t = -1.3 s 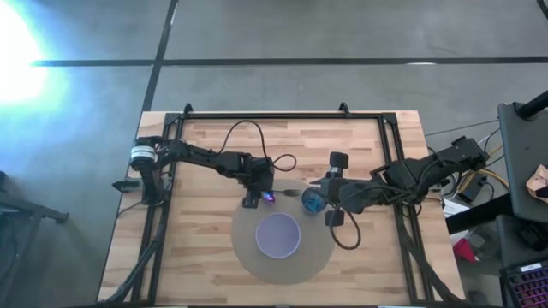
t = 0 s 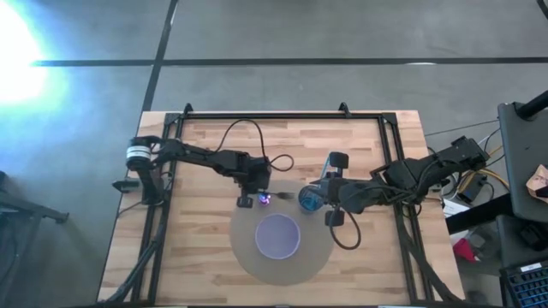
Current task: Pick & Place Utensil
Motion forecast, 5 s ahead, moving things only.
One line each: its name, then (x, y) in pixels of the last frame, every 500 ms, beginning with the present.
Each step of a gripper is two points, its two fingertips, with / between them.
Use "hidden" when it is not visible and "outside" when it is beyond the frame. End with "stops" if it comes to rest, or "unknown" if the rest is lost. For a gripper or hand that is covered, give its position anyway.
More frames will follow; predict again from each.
robot's left gripper: (257, 191)/(257, 191) (261, 186)/(261, 186) (268, 177)/(266, 183) (271, 174)/(266, 183) (268, 174)/(262, 181) (279, 175)/(275, 181) (282, 180)/(278, 186) (289, 176)/(287, 181) (290, 182)/(288, 187) (291, 189)/(290, 193) (294, 190)/(292, 194)
robot's right gripper: (311, 188)/(311, 184) (311, 188)/(312, 184) (313, 189)/(314, 184) (316, 188)/(316, 184) (317, 189)/(318, 185) (319, 192)/(319, 188) (322, 190)/(322, 186) (333, 183)/(333, 179) stops

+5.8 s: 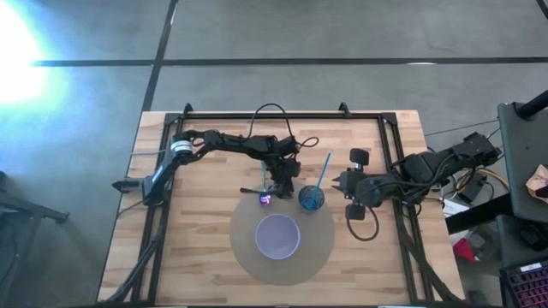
black fork: (268, 193) (268, 194) (267, 194) (267, 194) (266, 193) (263, 193) (258, 192) (253, 191) (250, 191) (246, 192) (243, 191)
iridescent spoon: (265, 186) (265, 186) (265, 187) (265, 187) (265, 187) (263, 188) (260, 188) (257, 188) (255, 187) (253, 186) (251, 184)
blue cup with straw: (311, 198) (311, 199) (311, 200) (311, 200) (311, 200) (309, 199) (306, 197) (304, 195) (301, 194) (298, 192) (296, 190)
robot's left gripper: (292, 192)/(290, 196) (290, 195)/(288, 199) (290, 197)/(288, 201) (290, 197)/(288, 200) (289, 199)/(289, 199) (284, 200)/(284, 200) (273, 198)/(273, 198) (263, 199)/(263, 199) (259, 193)/(259, 193) (250, 195)/(250, 195) (243, 195)/(243, 195)

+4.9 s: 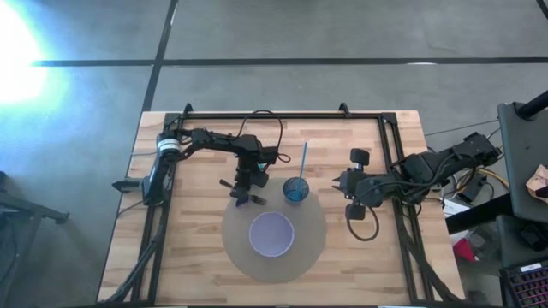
black fork: (243, 192) (245, 186) (245, 186) (245, 186) (245, 186) (245, 186) (245, 186) (245, 185) (245, 185) (245, 185) (242, 177)
robot's left gripper: (242, 196)/(242, 196) (243, 186)/(243, 186) (239, 180)/(239, 180) (246, 173)/(246, 173) (241, 172)/(239, 181) (240, 175)/(237, 184) (240, 178)/(237, 186) (239, 181)/(238, 183) (238, 181)/(238, 182) (238, 181)/(238, 181) (234, 176)/(234, 176)

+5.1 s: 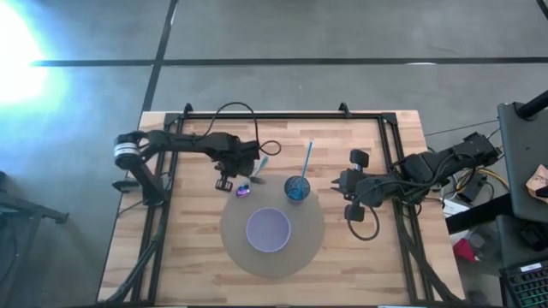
black fork: (241, 175) (246, 176) (249, 187) (252, 208) (254, 214) (253, 213) (252, 210) (254, 208) (257, 210) stops
robot's left gripper: (233, 173)/(233, 173) (230, 162)/(230, 162) (236, 179)/(236, 179) (239, 194)/(239, 194) (245, 209)/(245, 209) (242, 210)/(242, 210) (243, 201)/(243, 201) (246, 200)/(246, 200) (253, 200)/(253, 200) stops

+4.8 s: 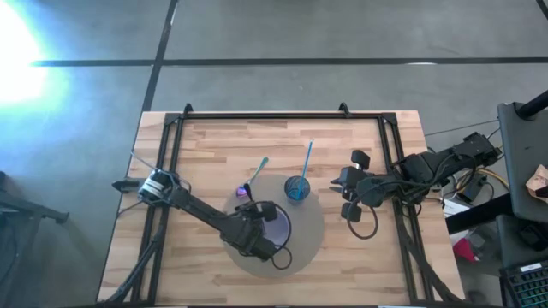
black fork: (257, 211) (259, 213) (263, 217) stops
robot's left gripper: (252, 202)/(252, 202) (254, 203)/(253, 203) (256, 203)/(251, 203) (256, 199)/(251, 200) (248, 199)/(243, 201) (245, 201)/(241, 203) (241, 193)/(238, 197) (236, 161)/(237, 166) (240, 144)/(242, 149) (234, 153)/(239, 160) (227, 181)/(232, 187)

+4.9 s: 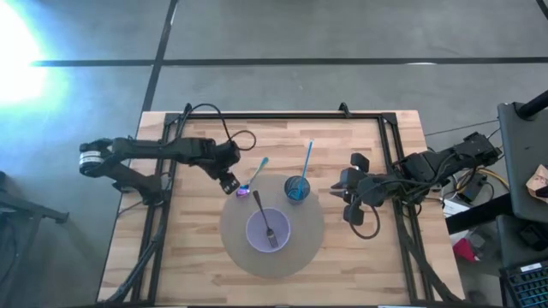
iridescent spoon: (252, 179) (252, 179) (252, 179) (252, 179) (252, 178) (253, 178) (256, 177) (259, 175) (263, 176) stops
robot's left gripper: (227, 173)/(232, 180) (231, 189)/(237, 194) (237, 194)/(243, 196) (234, 195)/(240, 198) (238, 195)/(245, 197) (240, 194)/(245, 196) (241, 195)/(246, 196) (242, 189)/(245, 191) stops

